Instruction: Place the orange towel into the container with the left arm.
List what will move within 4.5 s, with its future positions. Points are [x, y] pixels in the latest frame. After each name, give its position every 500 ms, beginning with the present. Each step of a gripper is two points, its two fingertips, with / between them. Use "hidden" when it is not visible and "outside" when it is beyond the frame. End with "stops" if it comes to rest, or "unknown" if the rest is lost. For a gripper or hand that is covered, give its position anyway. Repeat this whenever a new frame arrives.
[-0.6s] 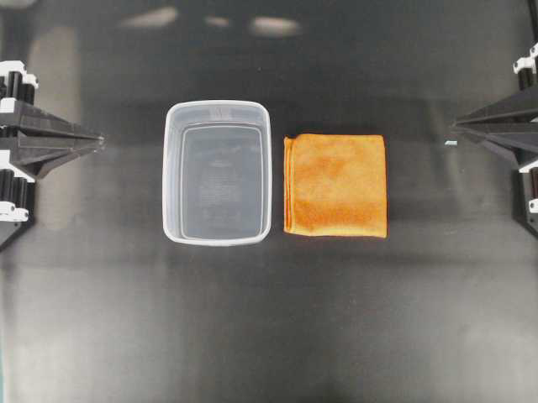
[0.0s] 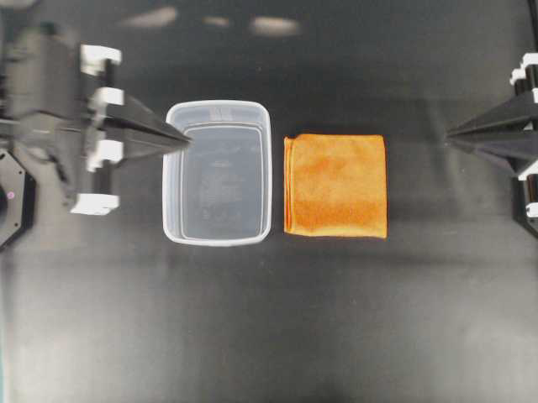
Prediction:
orange towel: [335, 186] [335, 186] [335, 186] [335, 186] [335, 186] [331, 188] [324, 151] [284, 163] [243, 176] [219, 183]
left gripper: [191, 139]/[190, 144] [239, 143]/[237, 163] [287, 147]/[285, 181] [335, 151]/[332, 200] [333, 157]/[329, 199] [326, 181]/[324, 189] [293, 139]/[290, 147] [261, 140]/[256, 159] [229, 140]/[222, 171] [209, 141]/[202, 178]
right gripper: [446, 133]/[446, 139] [460, 122]/[462, 144] [474, 111]/[479, 150] [488, 100]/[496, 155] stops

